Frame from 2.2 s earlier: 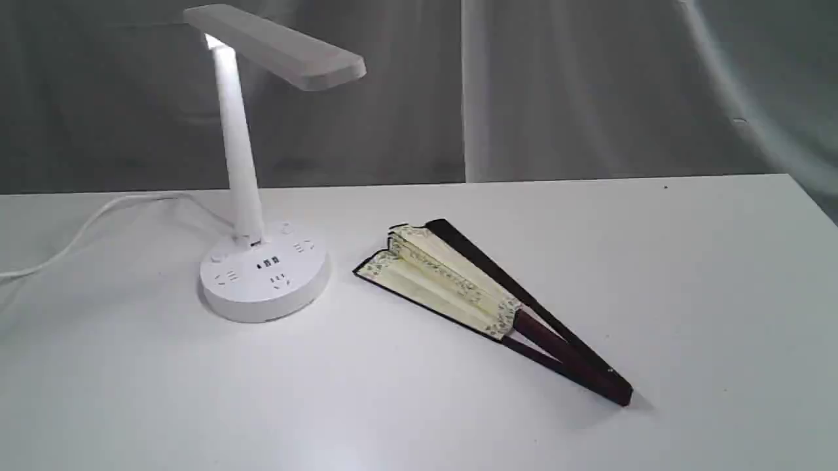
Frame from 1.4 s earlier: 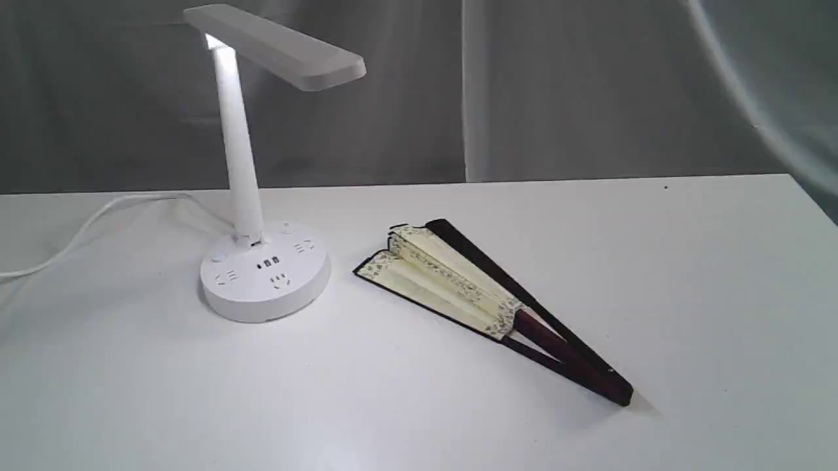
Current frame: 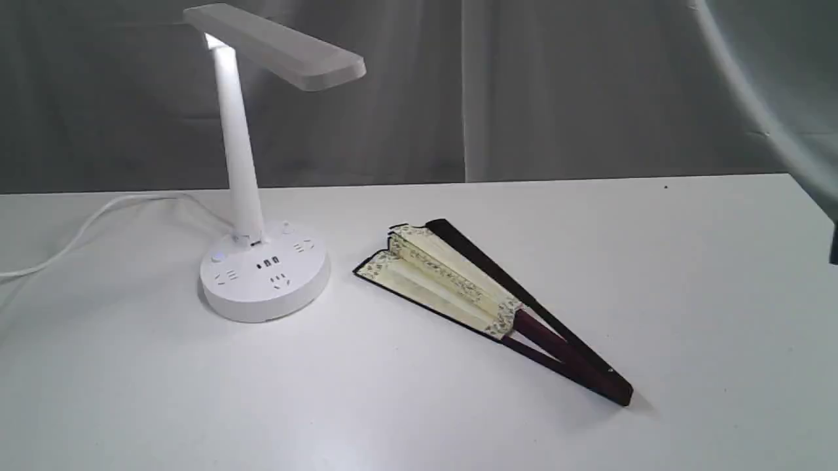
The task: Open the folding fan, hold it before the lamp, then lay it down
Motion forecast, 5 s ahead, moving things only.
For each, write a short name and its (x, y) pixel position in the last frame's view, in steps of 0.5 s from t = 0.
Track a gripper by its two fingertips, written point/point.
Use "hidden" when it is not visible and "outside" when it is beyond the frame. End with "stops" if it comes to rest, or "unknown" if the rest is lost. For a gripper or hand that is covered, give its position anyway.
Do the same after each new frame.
cream folding fan with maroon ribs: (479, 301) (479, 301) (479, 301) (479, 301) (479, 301) (479, 301) (479, 301) (479, 301) (477, 299) (472, 293) (458, 270)
robot's left gripper: outside outside outside (12, 339)/(40, 333) (32, 347)/(58, 342) (56, 350)/(81, 345) (86, 393)/(111, 391) (95, 366)/(119, 364) (96, 365)/(120, 363) (98, 355)/(123, 354) (102, 345)/(126, 344)
robot's right gripper: outside (736, 251)/(780, 256) (694, 295)/(736, 301) (646, 278)/(694, 286) (601, 278)/(643, 285) (575, 309)/(614, 319) (538, 289)/(572, 303) (530, 305)/(562, 320) (523, 316)/(544, 328) (515, 325)/(521, 329) (503, 293)/(507, 295)

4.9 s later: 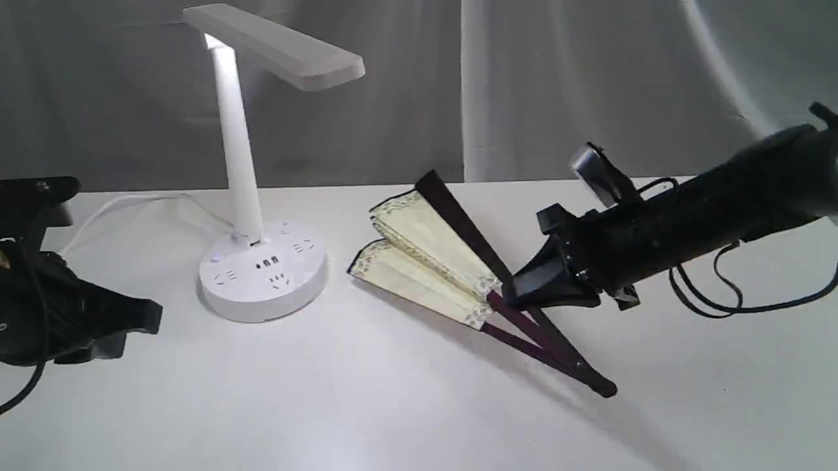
cream folding fan with maroon ribs: (462, 275) (440, 253) (436, 266) (436, 266) (435, 264) (433, 263) (434, 259) (435, 256) (435, 255) (432, 256) (424, 263)
robot's left gripper: (101, 346)/(125, 345) (109, 343)/(132, 344) (155, 291)/(178, 296) (123, 247)/(147, 248) (172, 265)/(185, 255) (240, 308)/(245, 280) (332, 301)/(332, 244) (355, 276)/(350, 219) (358, 255)/(354, 214) (359, 255)/(354, 208) (358, 237)/(357, 229)
robot's right gripper: (507, 297)/(510, 300) (494, 279)/(497, 283) (498, 304)/(501, 307) (497, 304)/(500, 307) (497, 304)/(500, 307) (497, 304)/(500, 307) (497, 304)/(500, 307) (496, 298)/(498, 301) (496, 297)/(498, 300) (489, 300)/(492, 303) (482, 301)/(485, 305)

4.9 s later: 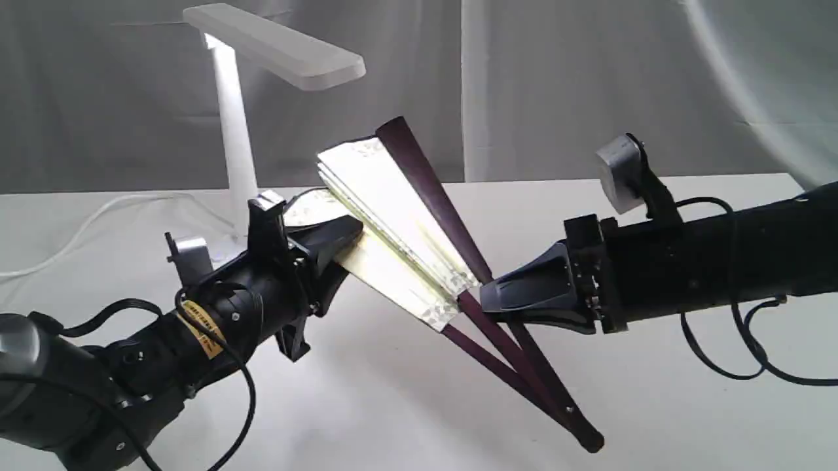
cream folding fan with maroon ribs: (422, 258) (433, 283) (454, 302) (459, 321) (463, 321) (478, 306) (470, 289) (454, 272) (447, 255) (450, 238) (454, 222)
robot's left gripper: (358, 245)/(356, 221) (366, 241)/(366, 239) (386, 258)/(386, 257) (402, 279)/(402, 278) (402, 278)/(402, 277) (412, 245)/(412, 244) (409, 255)/(409, 254) (388, 239)/(388, 238) (314, 248)/(314, 247) (291, 260)/(290, 258) (283, 272)/(283, 270)
robot's right gripper: (482, 302)/(485, 305) (478, 297)/(489, 310) (472, 254)/(493, 291) (469, 246)/(484, 290) (467, 234)/(479, 271) (470, 240)/(476, 260) (472, 242)/(474, 249) (477, 211)/(479, 218) (518, 192)/(519, 199) (593, 173)/(593, 180) (653, 167)/(653, 174)

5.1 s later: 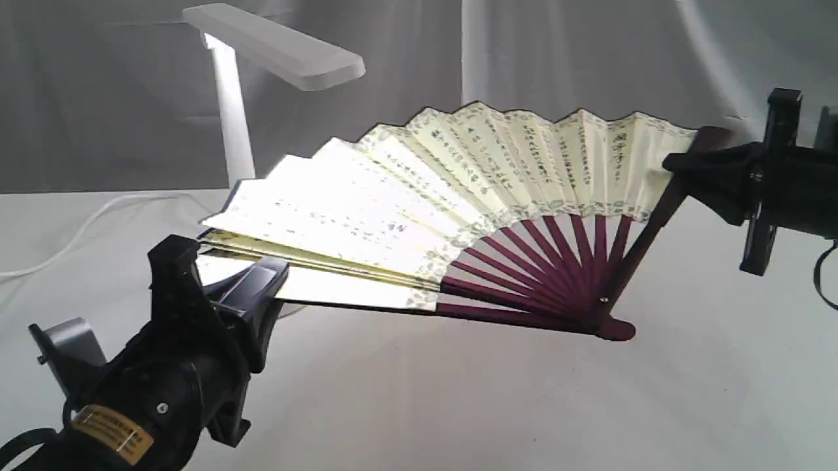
cream folding fan with maroon ribs: (454, 218) (436, 216) (417, 213) (396, 198) (377, 165) (368, 149) (365, 156) (364, 159) stops
robot's left gripper: (278, 273)/(277, 271) (227, 285)/(227, 283) (212, 264)/(212, 262) (187, 273)/(186, 271) (132, 250)/(130, 247) (98, 249)/(96, 246) (99, 252)/(97, 249) (103, 258)/(100, 254) (103, 258)/(101, 255) stops
robot's right gripper: (669, 167)/(669, 174) (685, 170)/(685, 177) (688, 171)/(687, 180) (692, 163)/(691, 172) (707, 116)/(706, 126) (713, 92)/(711, 103) (713, 94)/(711, 105) (712, 95)/(710, 107) (712, 97)/(710, 108) (715, 92)/(713, 104) (716, 89)/(714, 101)

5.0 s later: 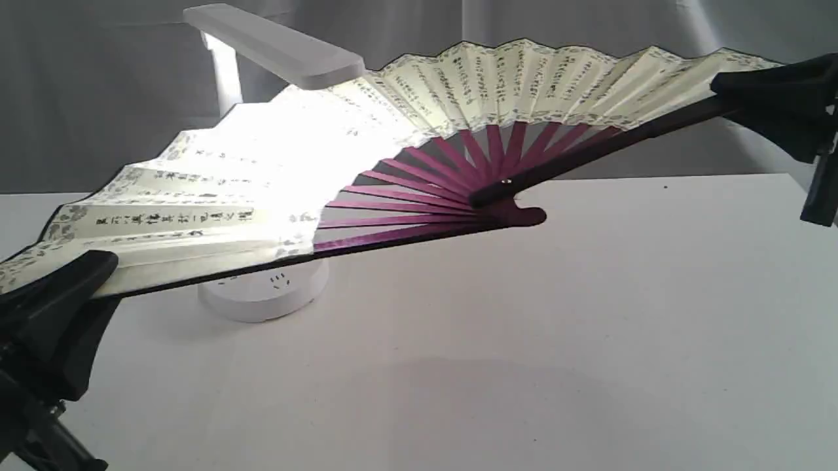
cream folding fan with maroon ribs: (367, 162) (367, 162) (367, 162) (367, 155) (370, 153) (378, 177) (398, 211) (427, 247) (453, 276) (475, 291) (487, 307)
robot's left gripper: (106, 264)/(104, 261) (107, 264)/(104, 261) (107, 264)/(104, 261) (101, 255)/(99, 252) (101, 253)/(98, 250) (101, 268)/(99, 265) (130, 316)/(130, 314) (191, 323)/(190, 321) (233, 344)/(232, 342) (257, 359)/(257, 357) (269, 374)/(268, 372)
robot's right gripper: (716, 89)/(714, 101) (716, 89)/(714, 101) (717, 89)/(715, 101) (722, 72)/(720, 84) (722, 73)/(720, 85) (718, 112)/(717, 124) (709, 155)/(710, 166) (710, 187)/(711, 198) (709, 230)/(711, 240) (726, 251)/(728, 260) (730, 270)/(732, 279)

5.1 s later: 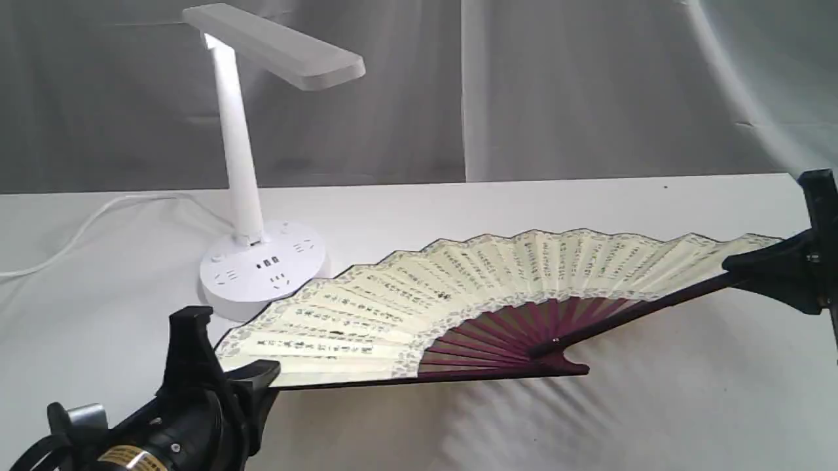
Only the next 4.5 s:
cream folding fan with maroon ribs: (488, 309) (497, 316) (509, 325) (519, 335) (520, 341) stops
robot's left gripper: (270, 375)/(270, 373) (275, 387)/(275, 382) (269, 419)/(265, 387) (250, 444)/(248, 373) (248, 445)/(250, 373) (240, 406)/(253, 354) (130, 435)/(154, 395) (17, 372)/(55, 357) (12, 325)/(45, 318) (28, 356)/(57, 354)
robot's right gripper: (730, 270)/(733, 280) (733, 276)/(736, 286) (743, 288)/(750, 304) (762, 292)/(779, 320) (767, 301)/(806, 348) (739, 264)/(770, 300) (717, 269)/(759, 294) (715, 308)/(752, 310) (749, 340)/(783, 339) (787, 373)/(825, 371)

